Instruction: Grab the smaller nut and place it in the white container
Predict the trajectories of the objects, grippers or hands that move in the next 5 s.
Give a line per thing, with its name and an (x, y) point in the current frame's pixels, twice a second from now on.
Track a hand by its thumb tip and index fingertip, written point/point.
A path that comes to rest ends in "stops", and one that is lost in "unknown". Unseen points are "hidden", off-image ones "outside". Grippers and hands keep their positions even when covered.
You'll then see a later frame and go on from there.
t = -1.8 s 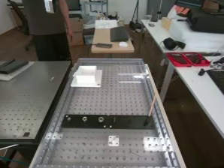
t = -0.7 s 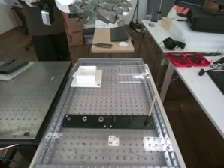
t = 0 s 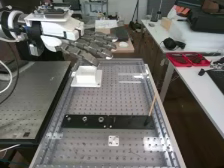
white and grey robot hand: (92, 40)/(115, 38) (86, 65)/(105, 69) (75, 88)/(95, 92) (65, 108)/(82, 111) (65, 114)/(75, 113) (66, 117)/(73, 115) (67, 118)/(73, 117) (67, 119)/(73, 118) stops
bare human hand on the right: outside (45, 40)/(48, 44) (45, 46)/(51, 48) (45, 51)/(54, 52) stops
gloved human hand on the left: outside outside outside (23, 26)/(29, 24) (24, 29)/(29, 26) (26, 31)/(30, 28) (26, 33)/(30, 29) stops

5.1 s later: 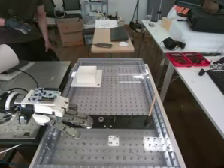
white and grey robot hand: (67, 119)/(72, 118) (67, 120)/(72, 119) (67, 120)/(71, 119) (67, 120)/(72, 118) (68, 118)/(72, 117) (70, 112)/(74, 111) (77, 94)/(81, 93) (86, 77)/(90, 76) (87, 70)/(91, 69) (88, 65)/(93, 64) (89, 68)/(98, 66)
gloved human hand on the left: (27, 34)/(30, 31) (27, 34)/(31, 31) (27, 34)/(31, 31) (27, 34)/(31, 31) (28, 32)/(31, 29) (29, 28)/(33, 25) (34, 22)/(38, 19) (38, 18)/(44, 15) (42, 17)/(47, 14) (44, 17)/(49, 14) outside

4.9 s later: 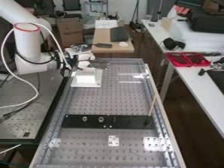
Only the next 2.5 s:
white and grey robot hand: (88, 69)/(96, 68) (90, 62)/(106, 59) (100, 57)/(124, 50) (113, 55)/(145, 44) (114, 54)/(148, 44) (114, 53)/(147, 45)

